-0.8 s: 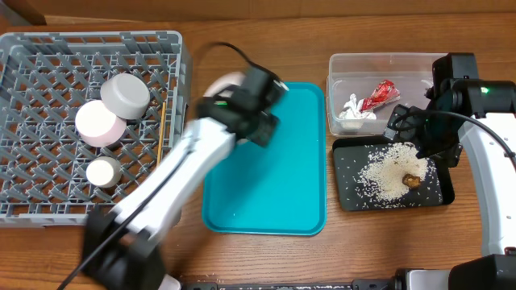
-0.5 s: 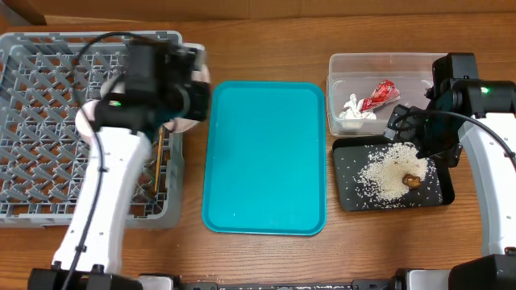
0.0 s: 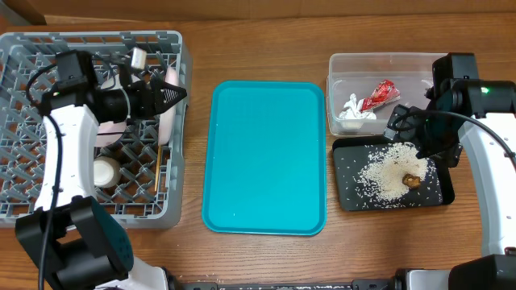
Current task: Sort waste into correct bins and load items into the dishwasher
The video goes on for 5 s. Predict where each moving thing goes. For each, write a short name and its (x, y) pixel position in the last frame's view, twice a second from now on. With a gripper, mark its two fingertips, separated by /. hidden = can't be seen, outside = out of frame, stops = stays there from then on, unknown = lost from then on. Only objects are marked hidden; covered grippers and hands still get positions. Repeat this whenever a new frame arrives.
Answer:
robot's left gripper: (174, 96)/(186, 92) (134, 138)/(171, 124) (127, 168)/(170, 156) (119, 194)/(168, 189) (127, 212)/(175, 206) (127, 212)/(175, 206) (127, 212)/(175, 206) (127, 212)/(175, 206) (127, 212)/(175, 206) (138, 195)/(185, 196) (149, 166)/(193, 169)
robot's right gripper: (389, 140)/(432, 158) (359, 100)/(399, 106) (372, 116)/(416, 121) (388, 165)/(435, 170) (389, 166)/(436, 171) (398, 164)/(446, 164) (381, 159)/(423, 158) (376, 164)/(417, 164) stops

